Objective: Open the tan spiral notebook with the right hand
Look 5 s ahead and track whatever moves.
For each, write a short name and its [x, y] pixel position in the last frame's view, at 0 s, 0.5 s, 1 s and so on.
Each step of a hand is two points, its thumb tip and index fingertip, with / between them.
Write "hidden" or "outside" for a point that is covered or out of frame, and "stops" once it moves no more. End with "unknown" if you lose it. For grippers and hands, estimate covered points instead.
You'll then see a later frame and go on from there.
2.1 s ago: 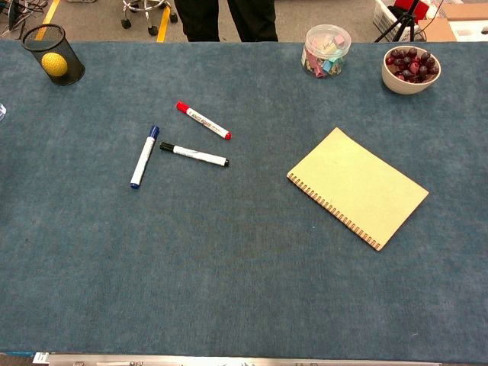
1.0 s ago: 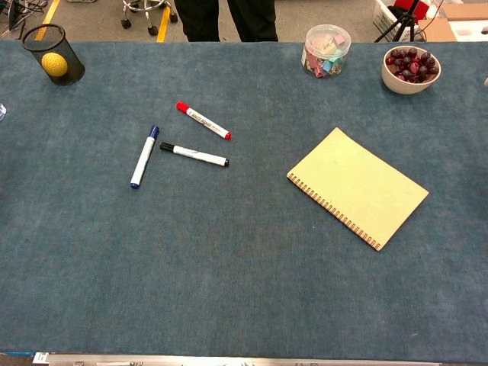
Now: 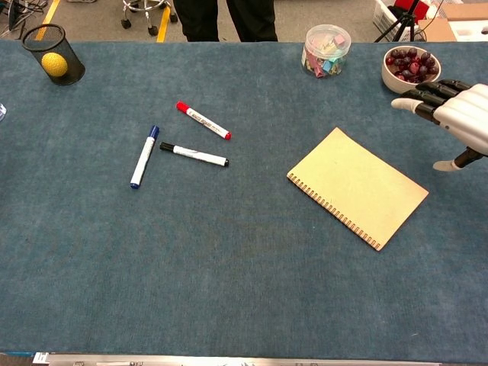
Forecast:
tan spiral notebook: [358, 188] [358, 188] [340, 191] [316, 192] [316, 193] [316, 193] [316, 193] [323, 193] [341, 201] stops
white and black robot hand: [434, 165]/[392, 104] [417, 179]/[372, 123] [393, 189]/[343, 134] [371, 210]/[316, 153] [373, 194]/[325, 138] [300, 170]/[261, 144] [271, 169]/[234, 150] [288, 166]/[252, 147] [343, 162]/[306, 133] [385, 189]/[342, 137] [402, 207]/[375, 180]

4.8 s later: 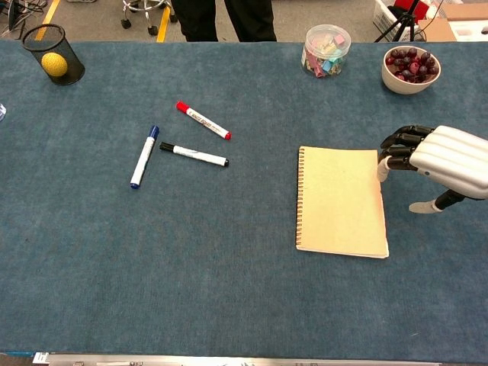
tan spiral notebook: [341, 201] [341, 201] [341, 201] [341, 201] [330, 198] [326, 197] [345, 190] [383, 185] [381, 189] [358, 191] [348, 192]
white and black robot hand: [409, 207]/[381, 180] [390, 206]/[364, 180] [380, 205]/[356, 181] [382, 206]/[358, 182] [370, 194]/[351, 182] [362, 184]/[350, 179] [378, 162]/[369, 160] [403, 147]/[395, 147] [352, 144]/[343, 147] [300, 153]/[291, 155] [287, 165]/[268, 159]

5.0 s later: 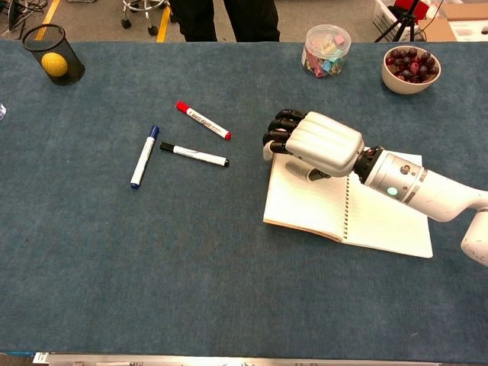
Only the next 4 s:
white and black robot hand: [287, 165]/[268, 159] [298, 162]/[253, 108] [335, 171]/[291, 112] [373, 147]/[336, 75] [403, 139]/[369, 63] [375, 158]/[335, 95] [330, 172]/[284, 121] [345, 162]/[302, 106] [428, 126]/[402, 49]

